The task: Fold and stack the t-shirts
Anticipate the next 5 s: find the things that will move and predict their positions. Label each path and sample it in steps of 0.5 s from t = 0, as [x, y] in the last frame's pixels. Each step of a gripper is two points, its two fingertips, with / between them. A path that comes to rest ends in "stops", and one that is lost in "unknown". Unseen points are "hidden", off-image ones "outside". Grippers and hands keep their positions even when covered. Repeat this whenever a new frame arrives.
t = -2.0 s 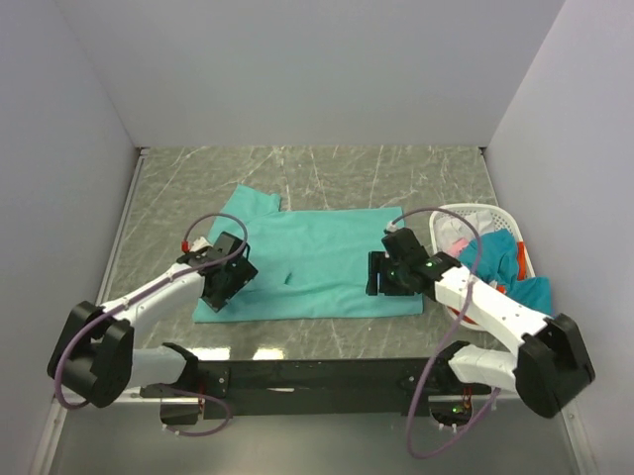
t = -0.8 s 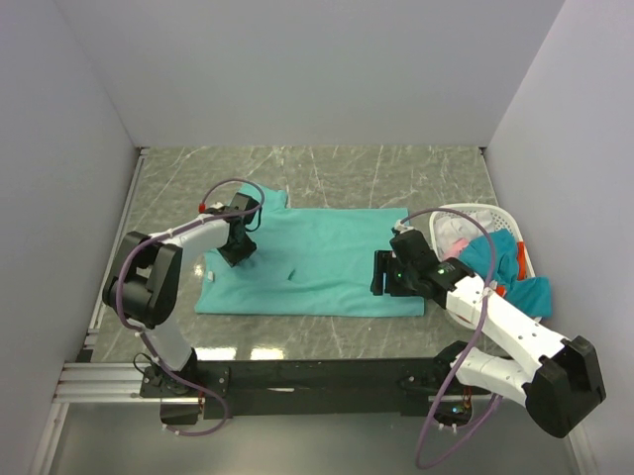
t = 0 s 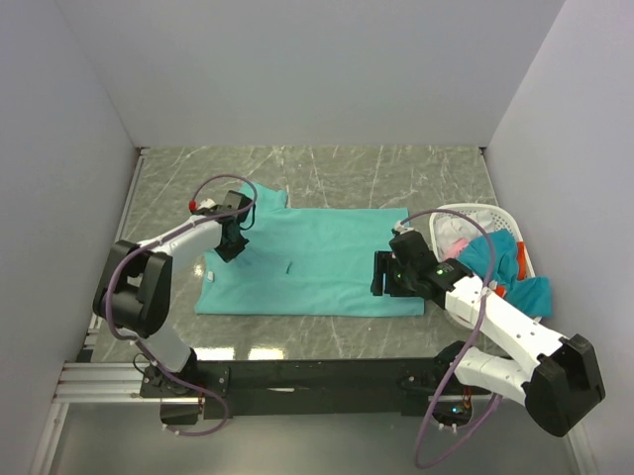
robot's left gripper: [233, 255]/[233, 255] [221, 255]/[247, 234] [224, 188]/[247, 167] [234, 186]/[256, 170] [247, 184]/[252, 180] [251, 188]/[251, 188] [251, 196]/[251, 196] [252, 196]/[252, 196] [251, 194]/[251, 194] [250, 194]/[250, 194] [248, 201]/[248, 201]
robot's right gripper: [372, 289]/[394, 289] [371, 268]/[395, 270] [390, 205]/[417, 216] [390, 196]/[415, 208] [389, 191]/[413, 202] [390, 180]/[412, 190] [394, 192]/[413, 200] [395, 198]/[410, 204] [391, 206]/[406, 213] [399, 213]/[399, 213] [390, 213]/[390, 213]

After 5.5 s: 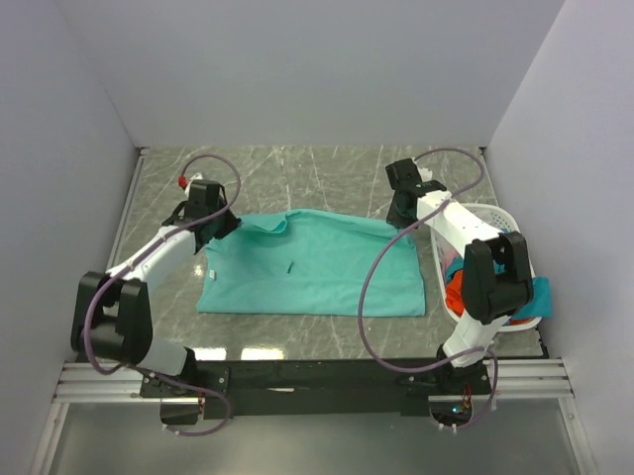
teal t-shirt: [310, 265] [311, 270] [311, 274] [311, 277] [312, 276] [313, 274] [314, 269] [316, 259] [318, 253] stops
robot's left gripper: [238, 223]/[238, 223] [228, 230]/[228, 230] [222, 253]/[222, 253] [213, 286]/[224, 274] [215, 292]/[236, 267] [237, 286]/[260, 263] [236, 271]/[258, 249] [273, 200]/[294, 182] [294, 185]/[312, 166] [295, 186]/[315, 168] [270, 196]/[297, 179]
robot's right gripper: [399, 226]/[399, 226] [404, 234]/[404, 234] [405, 240]/[405, 240] [404, 260]/[411, 263] [384, 249]/[409, 255] [368, 246]/[392, 251] [380, 263]/[404, 269] [331, 315]/[354, 312] [313, 339]/[337, 330] [312, 314]/[340, 305] [347, 286]/[379, 286]

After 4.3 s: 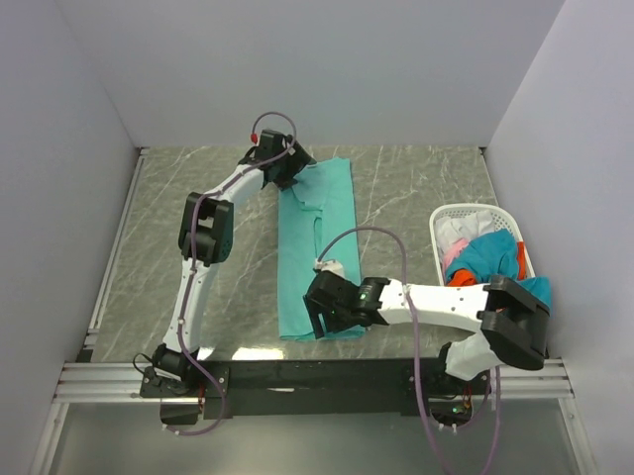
teal t-shirt: [319, 250] [320, 255] [320, 255] [320, 255] [320, 255] [320, 255] [319, 252] [318, 238] [316, 223] [316, 219] [317, 214]
robot's left gripper: [297, 183]/[316, 164] [281, 184]/[306, 167] [255, 288]/[284, 273] [269, 337]/[297, 322] [288, 350]/[302, 342] [302, 346]/[302, 346] [299, 338]/[299, 338] [294, 309]/[294, 309] [293, 266]/[293, 266] [293, 240]/[293, 240] [289, 224]/[289, 224]
robot's right gripper: [315, 331]/[341, 322] [330, 289]/[364, 285] [353, 298]/[384, 298] [345, 319]/[373, 317] [349, 329]/[372, 329] [352, 336]/[363, 336] [356, 329]/[356, 329] [351, 295]/[351, 295] [350, 254]/[350, 254] [348, 228]/[348, 228] [342, 212]/[342, 212]

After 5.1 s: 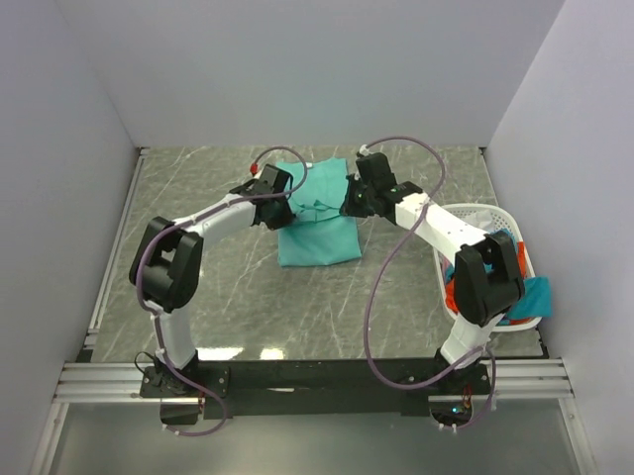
robot's left gripper: [290, 223]/[290, 223] [290, 223]/[291, 223] [275, 224]/[303, 212] [248, 256]/[276, 242] [224, 295]/[250, 275] [223, 298]/[249, 277] [224, 298]/[250, 277] [226, 297]/[251, 277] [226, 296]/[252, 276] [244, 282]/[269, 265] [270, 261]/[281, 254]
robot's right gripper: [342, 211]/[342, 211] [341, 209]/[341, 209] [334, 200]/[348, 202] [304, 227]/[322, 224] [282, 229]/[305, 224] [280, 206]/[302, 203] [292, 186]/[315, 185] [270, 237]/[292, 231] [267, 188]/[290, 185] [322, 200]/[347, 201] [352, 236]/[374, 242]

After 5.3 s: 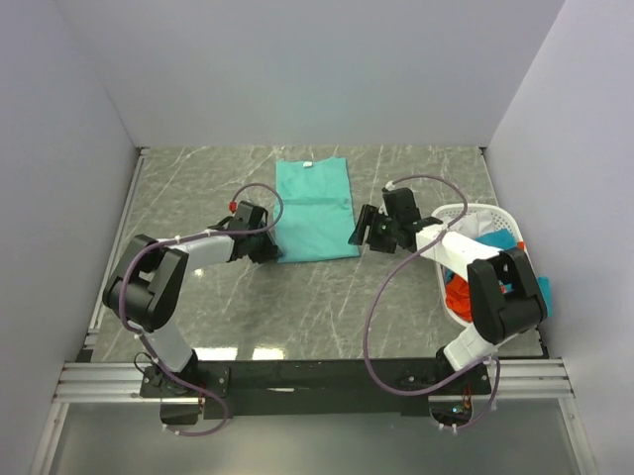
teal t-shirt: [316, 211] [315, 214] [315, 223] [325, 249] [333, 259] [333, 254] [334, 252] [335, 250] [337, 245] stops
robot's left gripper: [276, 257]/[281, 254] [281, 256]/[281, 256] [278, 269]/[278, 269] [274, 278]/[274, 278] [273, 271]/[273, 271] [283, 241]/[283, 241] [286, 219]/[286, 219] [295, 210]/[295, 210] [299, 208]/[300, 208] [285, 213]/[311, 201] [305, 231]/[332, 222]
robot's right gripper: [350, 241]/[369, 247] [351, 251]/[360, 254] [356, 260]/[356, 260] [367, 285]/[367, 285] [369, 293]/[369, 293] [375, 273]/[375, 273] [376, 252]/[376, 252] [379, 238]/[379, 238] [380, 231]/[380, 231] [377, 205]/[395, 213] [356, 223]/[375, 229]

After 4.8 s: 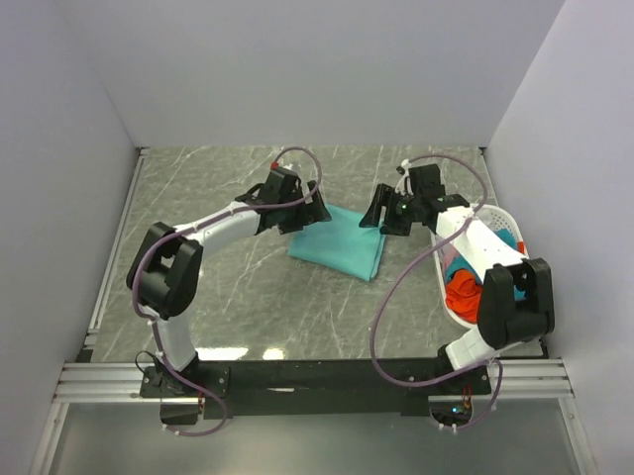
teal t-shirt: [338, 241] [337, 242] [332, 245] [332, 245] [332, 245] [325, 244] [279, 243] [230, 241] [181, 239] [170, 235] [169, 235]
robot's left gripper: [302, 227]/[329, 218] [302, 246]/[328, 237] [294, 256]/[321, 247] [277, 252]/[306, 241] [289, 248]/[304, 243] [290, 247]/[290, 247] [224, 261]/[224, 261] [173, 254]/[173, 254] [140, 244]/[140, 244] [110, 236]/[131, 227] [151, 218]/[180, 198]
robot's right gripper: [361, 224]/[380, 230] [350, 220]/[368, 227] [341, 220]/[361, 223] [374, 231]/[402, 233] [394, 256]/[423, 259] [394, 258]/[422, 261] [392, 259]/[421, 262] [391, 260]/[420, 264] [392, 260]/[421, 264] [396, 262]/[426, 266] [402, 258]/[432, 264]

